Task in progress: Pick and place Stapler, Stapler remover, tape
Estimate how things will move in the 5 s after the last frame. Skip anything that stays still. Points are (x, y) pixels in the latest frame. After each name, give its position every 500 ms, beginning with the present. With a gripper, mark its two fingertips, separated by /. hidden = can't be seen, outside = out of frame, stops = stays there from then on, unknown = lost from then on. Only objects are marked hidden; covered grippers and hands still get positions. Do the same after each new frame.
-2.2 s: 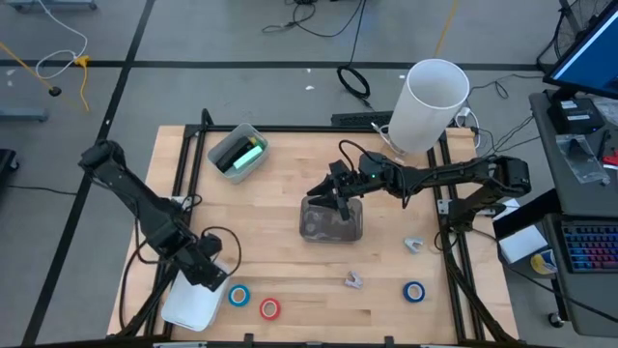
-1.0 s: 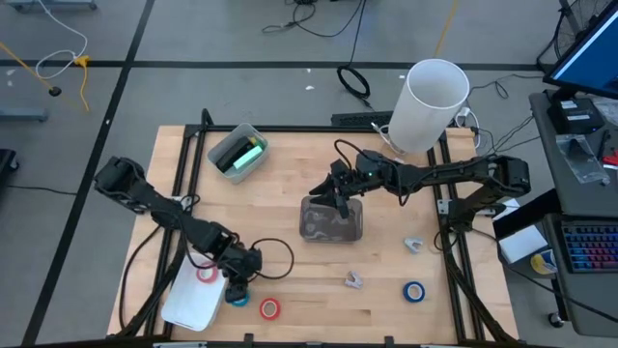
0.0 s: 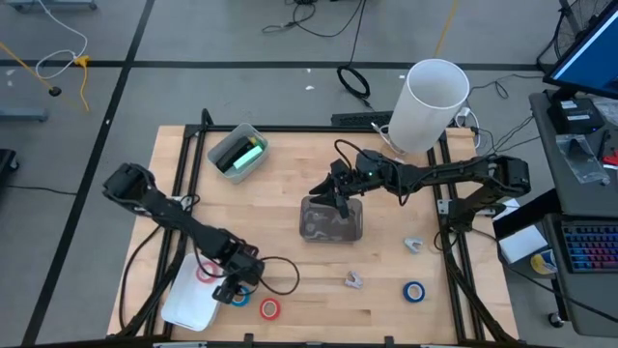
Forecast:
teal tape roll: (239, 295) (244, 289) (249, 283) hidden hidden hidden hidden hidden hidden hidden hidden
robot's left gripper: (247, 281)/(240, 293) (255, 275)/(248, 286) (255, 277)/(253, 279) (264, 245)/(264, 247) (226, 258)/(227, 261) (193, 286)/(195, 288) (184, 287)/(186, 288) (186, 280)/(187, 281) (188, 283)/(189, 285) (185, 281)/(189, 286) (181, 283)/(187, 290)

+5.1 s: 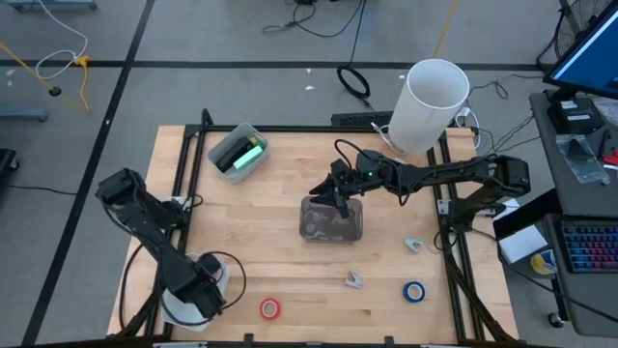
red tape roll: (270, 308) (270, 308) (270, 308) (270, 308) (270, 308) (270, 308) (271, 307) (272, 301) (244, 261) (215, 265) hidden
robot's left gripper: (184, 281)/(190, 288) (209, 260)/(215, 267) (256, 253)/(259, 262) (271, 271)/(271, 280) (273, 296)/(272, 306) (270, 295)/(270, 305) (270, 293)/(271, 303) (266, 290)/(267, 292) (238, 257)/(240, 259) (205, 257)/(206, 259) (196, 270)/(198, 272)

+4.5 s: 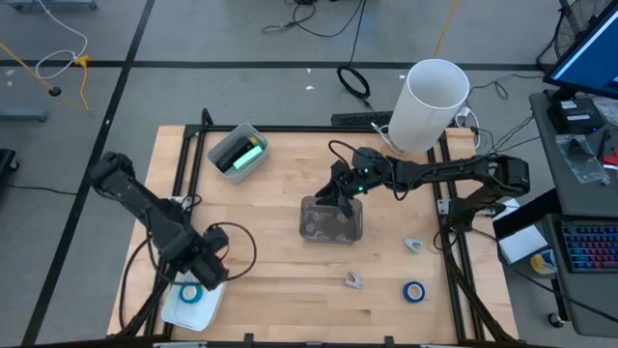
red tape roll: (215, 265) hidden hidden hidden hidden (198, 278) stops
robot's left gripper: (205, 257)/(206, 259) (196, 270)/(198, 272) (189, 270)/(190, 271) (192, 272)/(193, 273) (183, 266)/(191, 275) (204, 255)/(214, 262) (261, 231)/(265, 241) (265, 207)/(268, 218) (255, 189)/(258, 199) (241, 182)/(243, 192) (237, 181)/(239, 190)
robot's right gripper: (315, 202)/(315, 196) (315, 200)/(315, 194) (315, 200)/(315, 194) (315, 200)/(315, 194) (315, 200)/(315, 194) (315, 200)/(315, 195) (321, 214)/(320, 210) (359, 246)/(358, 245) (379, 236)/(380, 231) (398, 250)/(399, 245) (411, 261)/(412, 255)

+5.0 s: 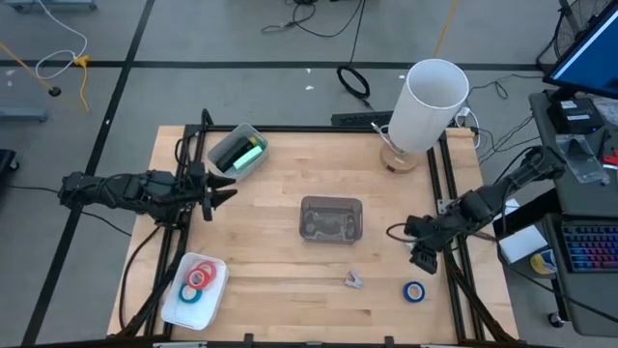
dark blue tape roll: (414, 292) (414, 292) (414, 292) (414, 292) (414, 292) (414, 292) (414, 292) (414, 292) (414, 292) (413, 288) (375, 271)
robot's right gripper: (411, 261)/(412, 255) (414, 285)/(416, 279) (418, 287)/(421, 282) (421, 280)/(426, 276) (423, 292)/(428, 288) (422, 292)/(426, 288) (419, 290)/(424, 286) (418, 289)/(423, 285) (417, 289)/(422, 284) (418, 286)/(420, 285) (375, 271)/(376, 271)

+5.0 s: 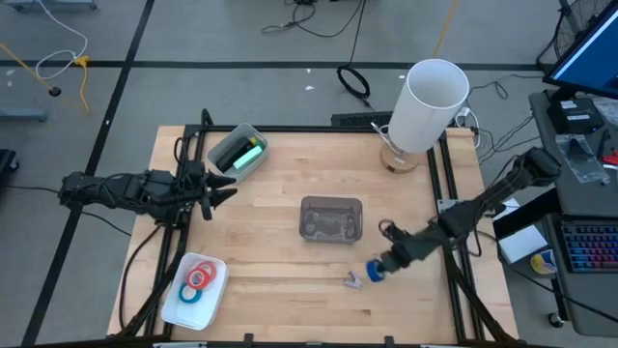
dark blue tape roll: (375, 271) (355, 240) (335, 225) (316, 220) (297, 216) (289, 212) (288, 208) (288, 206) (288, 205) (285, 205) (264, 208)
robot's left gripper: (237, 180)/(239, 190) (237, 181)/(239, 189) (238, 179)/(240, 187) (253, 183)/(255, 192) (265, 184)/(266, 197) (274, 188)/(276, 203) (283, 188)/(285, 203) (284, 188)/(287, 202) (288, 196)/(289, 200) (286, 194)/(286, 196) (263, 195)/(263, 196)
robot's right gripper: (375, 271)/(376, 271) (347, 233)/(347, 233) (326, 227)/(326, 227) (301, 226)/(301, 225) (291, 219)/(291, 219) (285, 206)/(285, 207) (285, 207)/(285, 207) (286, 208)/(286, 209) (286, 208)/(287, 209) (285, 207)/(288, 210) (284, 199)/(288, 203)

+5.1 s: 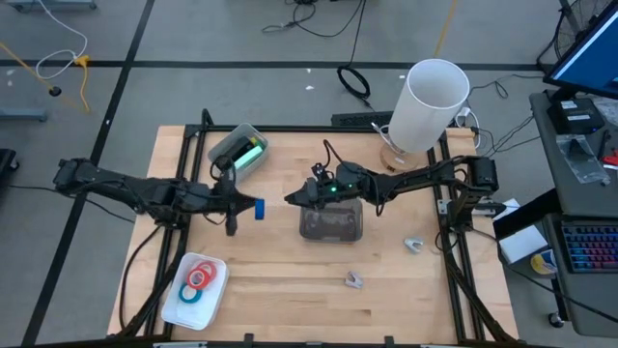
dark blue tape roll: (260, 209) (228, 251) (193, 292) (198, 299) (203, 302) stops
robot's left gripper: (259, 200)/(259, 201) (229, 243)/(229, 244) (193, 286)/(193, 286) (194, 294)/(194, 295) (195, 295)/(195, 295) (191, 291)/(196, 297) (188, 298)/(194, 305) (207, 282)/(212, 287) (224, 241)/(227, 245) (230, 214)/(230, 214) (241, 206)/(241, 207)
robot's right gripper: (284, 197)/(288, 201) (286, 198)/(289, 201) (287, 197)/(289, 198) (287, 197)/(289, 198) (287, 197)/(289, 199) (287, 197)/(289, 199) (287, 197)/(289, 199) (287, 199)/(289, 200) (290, 208)/(290, 205) (324, 219)/(327, 212) (371, 229)/(377, 221)

